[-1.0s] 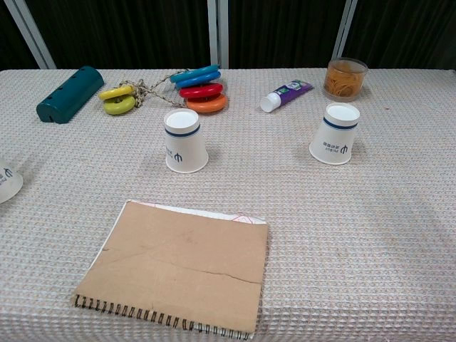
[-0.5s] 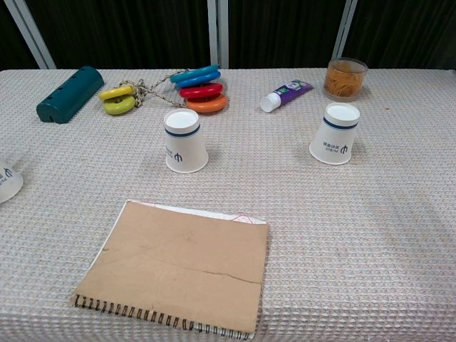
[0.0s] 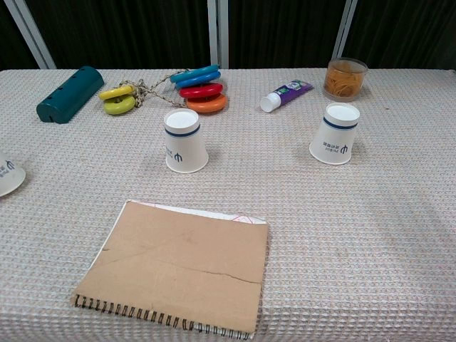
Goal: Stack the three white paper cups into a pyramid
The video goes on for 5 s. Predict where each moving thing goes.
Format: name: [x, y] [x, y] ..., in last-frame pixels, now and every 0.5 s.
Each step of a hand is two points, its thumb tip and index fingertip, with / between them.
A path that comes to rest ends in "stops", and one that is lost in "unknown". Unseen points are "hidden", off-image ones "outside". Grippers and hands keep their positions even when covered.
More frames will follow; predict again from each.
white paper cup: [2, 170] [58, 131] [127, 138] [148, 141] [152, 142] stops
white paper cup: [185, 141] [185, 141] [188, 141] [191, 140] [193, 139] [198, 139] stops
white paper cup: [335, 134] [335, 134] [335, 134] [335, 134] [335, 134] [335, 134] [335, 134] [335, 134] [333, 124] [274, 66] [172, 73]
left robot hand: outside [38, 136]/[56, 96] [111, 141]/[130, 105] [134, 145]/[152, 109] [138, 147]/[157, 111] [133, 146]/[157, 105] [125, 146]/[154, 98] outside outside outside outside
right robot hand: outside outside outside outside outside outside outside [352, 134]/[321, 90] [347, 122]/[321, 90] [289, 62]/[264, 30] [177, 67]/[151, 37]

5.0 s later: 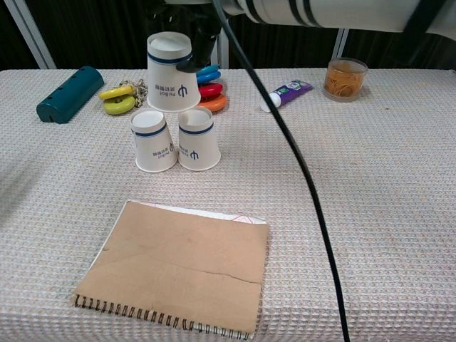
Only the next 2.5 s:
white paper cup: [172, 73] [162, 93] [164, 92] stops
right robot hand: [177, 67]/[151, 37] [164, 88]/[138, 60] [167, 86]/[140, 58] [185, 77]/[155, 49] [258, 49]/[234, 15] outside

